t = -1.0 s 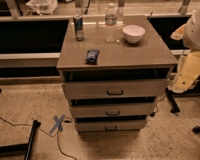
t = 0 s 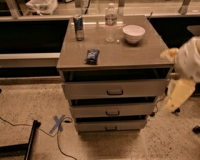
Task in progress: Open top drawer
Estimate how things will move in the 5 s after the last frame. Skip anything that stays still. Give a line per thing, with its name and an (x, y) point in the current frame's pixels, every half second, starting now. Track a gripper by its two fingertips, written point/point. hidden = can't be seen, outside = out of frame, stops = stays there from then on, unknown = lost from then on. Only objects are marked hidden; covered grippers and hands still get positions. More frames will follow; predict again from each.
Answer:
white gripper with yellow fingers: (161, 55)/(166, 109) (161, 63)/(166, 117) (157, 66)/(160, 117) (151, 76)/(152, 120) (147, 80)/(148, 121) (145, 78)/(145, 117) (143, 76)/(144, 113) (142, 77)/(142, 107) (139, 77)/(138, 101) (138, 77)/(137, 99) (137, 77)/(137, 100)

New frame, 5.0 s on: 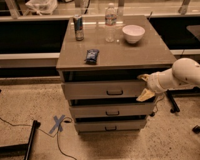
grey drawer with black handle: (115, 84) (116, 85) (116, 87) (116, 90) (117, 92) (117, 92) (117, 92) (118, 96) (119, 102) stops
white gripper with yellow fingers: (137, 77)/(137, 100) (137, 79)/(136, 103) (136, 80)/(137, 107) (136, 80)/(139, 111) (136, 81)/(141, 114) (136, 85)/(139, 112) (135, 90)/(138, 109) (136, 95)/(139, 110) (140, 103)/(143, 114) (136, 92)/(149, 121) (139, 83)/(154, 119)

